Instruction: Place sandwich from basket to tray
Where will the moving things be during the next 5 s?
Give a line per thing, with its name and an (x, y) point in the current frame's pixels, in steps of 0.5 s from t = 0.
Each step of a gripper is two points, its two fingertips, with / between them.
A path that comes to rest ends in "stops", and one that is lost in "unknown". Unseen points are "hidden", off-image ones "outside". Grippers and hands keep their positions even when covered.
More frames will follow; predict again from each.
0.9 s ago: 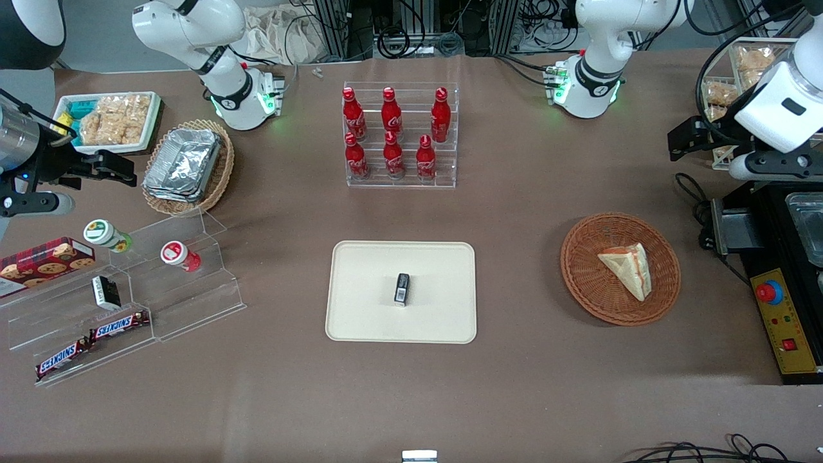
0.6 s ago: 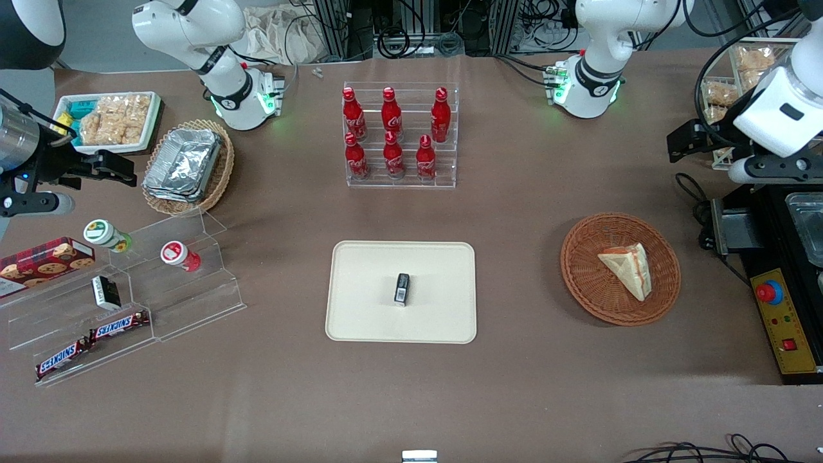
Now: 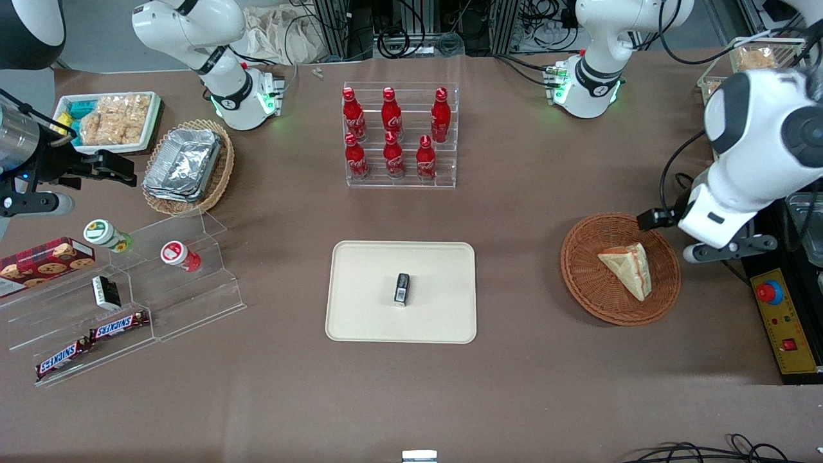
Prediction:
triangular wrapped sandwich: (628, 269) (628, 269) (628, 269) (614, 266) (578, 258) (540, 256) (492, 275) (453, 290) stops
gripper: (645, 237)/(689, 229) (644, 266)/(678, 254) (625, 275)/(654, 259) (626, 273)/(642, 264) (635, 245)/(646, 241) (525, 240)/(533, 240) (458, 267)/(465, 268) (446, 283)/(466, 287) (462, 280)/(501, 280) (542, 223)/(588, 225) (651, 165)/(706, 164)

